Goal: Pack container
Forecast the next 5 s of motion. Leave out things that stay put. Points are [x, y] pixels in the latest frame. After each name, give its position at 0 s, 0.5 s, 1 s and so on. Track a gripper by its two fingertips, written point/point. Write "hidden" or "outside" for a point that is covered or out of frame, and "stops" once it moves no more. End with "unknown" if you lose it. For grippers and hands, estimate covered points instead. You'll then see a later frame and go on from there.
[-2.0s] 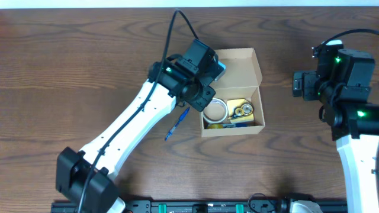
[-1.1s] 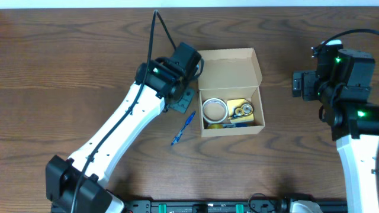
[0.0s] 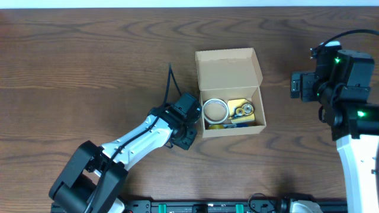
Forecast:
blue pen: hidden hidden hidden [183, 128] [183, 128] [183, 128] [183, 128] [183, 124] [185, 110] [194, 95] [206, 98]
robot's left gripper: [181, 136]/[189, 141] [178, 134]/[187, 139] [173, 128]/[182, 135] [173, 130]/[182, 137] [176, 129]/[184, 135] [178, 129]/[185, 134] [181, 132]/[182, 133] [181, 133]/[181, 134] [183, 113]/[184, 114] [186, 89]/[187, 90] [222, 100]/[223, 101]

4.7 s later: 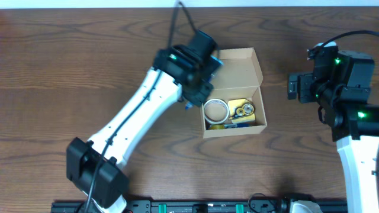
blue pen: [200, 91] [211, 103] [222, 116] [229, 125] [230, 127] [230, 125] [230, 125] [230, 125] [230, 125] [230, 125] [225, 124]
robot's left gripper: [199, 94]/[199, 94] [225, 103]/[225, 104] [229, 114]/[229, 115] [226, 125]/[227, 128] [228, 126]/[229, 128] [232, 116]/[235, 123] [227, 106]/[230, 110] [171, 76]/[176, 78] [153, 81]/[158, 82] [161, 89]/[166, 89] [169, 100]/[174, 100]
robot's right gripper: [289, 76]/[325, 72] [288, 76]/[324, 72] [291, 75]/[329, 70] [293, 75]/[333, 70] [295, 75]/[335, 70] [294, 75]/[334, 70] [293, 78]/[331, 73] [287, 82]/[321, 78] [292, 87]/[302, 86] [280, 85]/[281, 84] [270, 108]/[270, 108]

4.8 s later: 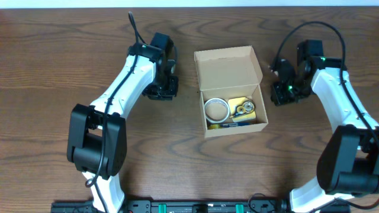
blue pen: [230, 125] [218, 124] stops
cardboard box with hinged lid: [230, 92] [217, 91] [215, 91] [214, 91] [214, 91] [214, 91] [215, 91] [216, 89] [218, 87] [218, 89] [218, 96]
robot's left gripper: [165, 99]/[171, 99] [169, 100]/[174, 100] [167, 90]/[172, 90] [157, 77]/[163, 78] [158, 73]/[161, 73] [171, 77]/[173, 77] [181, 71]/[181, 70] [185, 69]/[185, 69] [188, 66]/[188, 66] [191, 63]/[191, 63] [191, 64]/[191, 64]
robot's right gripper: [273, 99]/[273, 99] [250, 109]/[250, 109] [270, 96]/[270, 96] [271, 86]/[271, 86] [264, 67]/[264, 67] [256, 70]/[256, 70] [245, 71]/[245, 71] [242, 71]/[242, 71] [238, 68]/[238, 68] [234, 72]/[234, 72] [236, 71]/[236, 71]

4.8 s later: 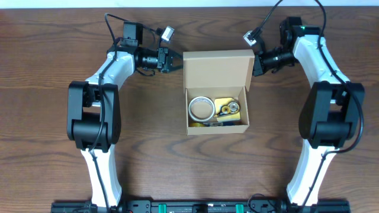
cardboard box with hinged lid: [218, 92] [218, 101] [219, 110] stops
robot's left gripper: [191, 63]/[191, 63] [192, 64]/[192, 64] [194, 59]/[194, 58] [179, 74]/[182, 73] [171, 95]/[172, 95] [167, 103]/[168, 103] [181, 107]/[183, 108] [183, 98]/[185, 98] [193, 106]/[195, 107] [191, 116]/[192, 116] [192, 118]/[193, 119]
robot's right gripper: [235, 69]/[235, 69] [238, 78]/[238, 78] [237, 89]/[237, 89] [224, 96]/[224, 96] [244, 84]/[244, 84] [248, 98]/[248, 98] [242, 101]/[242, 101] [243, 99]/[243, 99] [249, 111]/[249, 111] [245, 116]/[245, 116] [242, 120]/[242, 120]

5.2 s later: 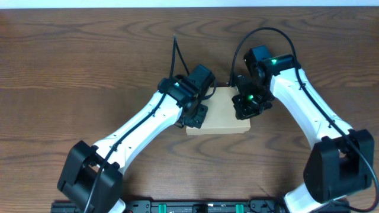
robot's left gripper: [191, 118]/[193, 119] [167, 80]/[169, 80] [120, 68]/[151, 70] [85, 41]/[125, 40] [82, 50]/[123, 49] [77, 64]/[118, 64] [65, 88]/[107, 90] outside/[18, 84] [30, 123]/[64, 106] [64, 122]/[90, 109] [78, 127]/[104, 114]
robot's right gripper: [238, 118]/[238, 118] [241, 85]/[241, 85] [258, 47]/[290, 39] [284, 5]/outside [292, 12]/[337, 7] [288, 43]/[330, 36] [288, 46]/[329, 39] stops

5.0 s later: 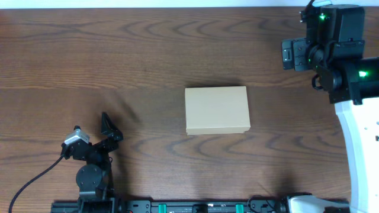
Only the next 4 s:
robot's right gripper: [288, 46]/[329, 39] [288, 46]/[329, 39] [290, 54]/[331, 46] [317, 38]/[373, 34] [285, 104]/[324, 104] [278, 111]/[313, 110] [272, 120]/[303, 119] stops

